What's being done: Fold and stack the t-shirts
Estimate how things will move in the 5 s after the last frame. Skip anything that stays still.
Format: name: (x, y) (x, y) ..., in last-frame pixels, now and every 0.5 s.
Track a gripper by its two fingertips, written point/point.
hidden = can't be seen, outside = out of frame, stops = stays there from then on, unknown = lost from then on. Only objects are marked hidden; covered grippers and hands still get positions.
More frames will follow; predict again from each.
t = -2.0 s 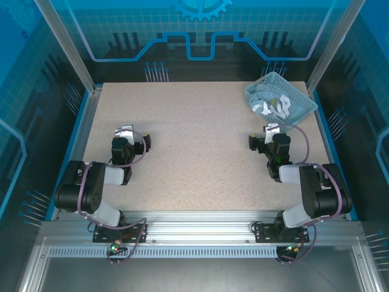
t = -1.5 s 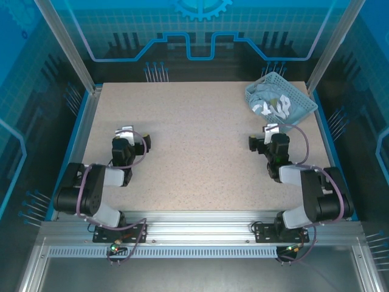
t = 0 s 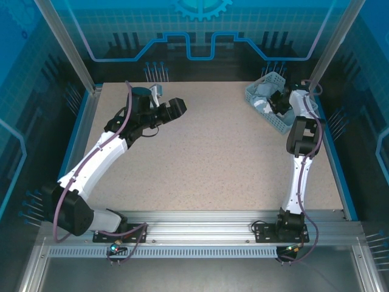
blue printed t-shirt: (272, 103) (231, 122) (190, 142) (157, 158) (157, 158) (157, 158) (157, 158) (165, 158) (183, 158) (197, 157) (196, 151)
light blue plastic basket: (281, 102) (281, 102) (281, 102) (282, 101) (287, 100) (292, 99) stops
robot's left gripper: (166, 110)/(182, 104) (165, 113)/(181, 107) (149, 115)/(168, 108) (145, 125)/(163, 119) (155, 145)/(170, 140) (159, 168)/(175, 166) (145, 191)/(161, 190) (168, 187)/(168, 187) (197, 114)/(198, 114) (172, 142)/(172, 142) (170, 147)/(170, 147)
robot's right gripper: (271, 106)/(274, 109) (288, 73)/(288, 73) (221, 57)/(222, 57) (219, 107)/(232, 112) (248, 114)/(257, 121) (237, 111)/(246, 119) (206, 150)/(218, 151) (202, 165)/(214, 166) (231, 137)/(241, 143) (223, 147)/(233, 160) (210, 153)/(212, 159)

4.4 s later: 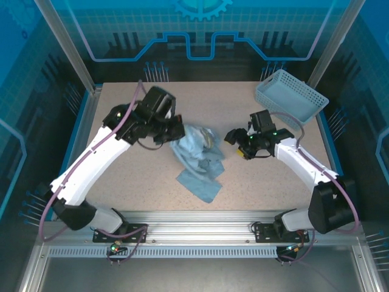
blue printed t-shirt: (198, 158) (196, 152) (195, 146) (216, 117) (212, 119) (202, 128) (198, 135) (198, 135) (198, 135) (192, 121) (183, 105)
robot's left gripper: (179, 130)/(179, 130) (170, 148)/(170, 148) (166, 130)/(166, 129) (162, 106)/(162, 106) (165, 78)/(165, 77) (141, 118)/(151, 111) (134, 188)/(144, 182) (142, 177)/(143, 177) (137, 170)/(137, 170) (137, 142)/(138, 142) (101, 76)/(101, 76)
robot's right gripper: (229, 139)/(238, 150) (210, 154)/(214, 165) (237, 104)/(237, 104) (276, 70)/(277, 71) (265, 51)/(265, 51) (228, 88)/(238, 94) (236, 156)/(245, 161) (240, 169)/(248, 175) (236, 176)/(245, 183) (238, 144)/(238, 144) (260, 73)/(260, 73)

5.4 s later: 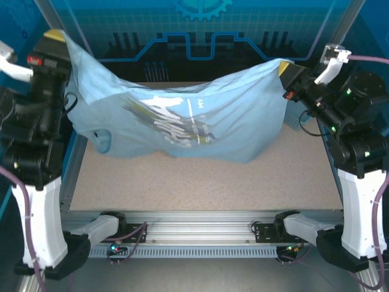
blue printed t-shirt: (173, 113) (178, 113) (165, 32) (174, 116) (185, 127) (194, 134) (194, 136) (195, 136) (195, 138) (191, 139) (178, 144)
robot's left gripper: (50, 30)/(50, 30) (91, 14)/(91, 13) outside (141, 149)/(141, 148) (153, 171)/(153, 171) (145, 177)/(145, 177) (137, 178)/(137, 178) (131, 192)/(137, 184) (140, 140)/(143, 137) (131, 145)/(133, 143) (121, 134)/(124, 130)
robot's right gripper: (286, 59)/(287, 59) (251, 41)/(252, 41) outside (245, 120)/(245, 120) (268, 143)/(268, 143) (273, 170)/(273, 170) (274, 168)/(275, 168) (273, 164)/(280, 168) (257, 146)/(262, 150) (233, 145)/(238, 148) (229, 149)/(235, 151)

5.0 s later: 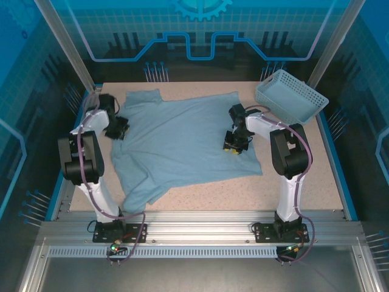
robot's left gripper: (121, 135)/(124, 131) (144, 100)/(145, 98) (151, 94)/(151, 92) (165, 89)/(167, 82) (141, 103)/(142, 101) (145, 185)/(145, 185) (138, 199)/(144, 196) (146, 193)/(146, 193) (157, 190)/(157, 190) (170, 189)/(176, 186) (144, 165)/(150, 160)
robot's right gripper: (229, 149)/(235, 151) (228, 151)/(233, 153) (225, 154)/(230, 156) (225, 153)/(231, 156) (232, 151)/(238, 154) (233, 156)/(239, 158) (233, 157)/(239, 159) (234, 158)/(240, 161) (241, 156)/(247, 159) (243, 157)/(249, 159) (238, 151)/(244, 153)

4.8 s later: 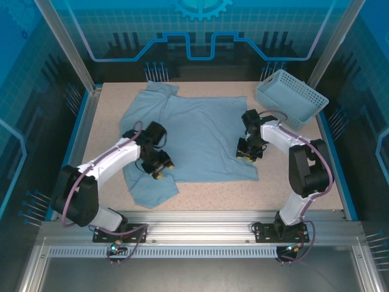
blue printed t-shirt: (182, 142) (183, 137) (188, 123) (188, 123) (188, 123) (188, 124) (187, 132) (187, 146) (189, 143) (189, 135) (189, 133)
robot's left gripper: (160, 173)/(168, 168) (144, 159)/(150, 154) (148, 135)/(156, 130) (142, 184)/(150, 176) (147, 177)/(148, 177) (144, 177)/(144, 177) (141, 185)/(141, 184) (130, 200)/(130, 200) (142, 165)/(142, 165) (140, 142)/(140, 142) (140, 128)/(140, 128)
robot's right gripper: (242, 156)/(248, 158) (239, 143)/(244, 145) (244, 125)/(250, 128) (251, 140)/(259, 145) (259, 153)/(267, 159) (262, 158)/(266, 162) (263, 160)/(264, 160) (266, 183)/(267, 183) (264, 172)/(264, 172) (265, 157)/(265, 157) (264, 150)/(264, 150)

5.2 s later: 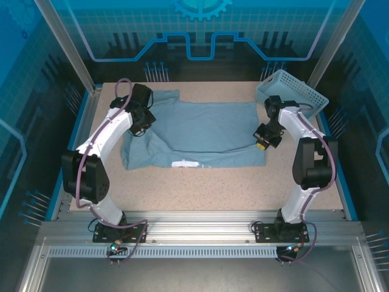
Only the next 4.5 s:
blue printed t-shirt: (189, 132) (189, 131) (189, 130) (189, 129) (189, 129) (189, 129) (190, 130) (194, 132) (197, 135) (199, 136)
robot's left gripper: (141, 124)/(141, 124) (141, 116)/(141, 116) (138, 114)/(138, 114) (136, 114)/(136, 114) (115, 145)/(124, 137) (123, 163)/(127, 155) (123, 162)/(123, 161) (114, 161)/(115, 161) (111, 168)/(111, 167) (123, 169)/(127, 161)
robot's right gripper: (263, 147)/(263, 147) (262, 142)/(262, 142) (265, 142)/(265, 142) (264, 140)/(264, 140) (262, 140)/(271, 148) (260, 155)/(267, 162) (260, 158)/(266, 164) (265, 159)/(266, 160) (272, 169)/(273, 169) (273, 170)/(274, 170)

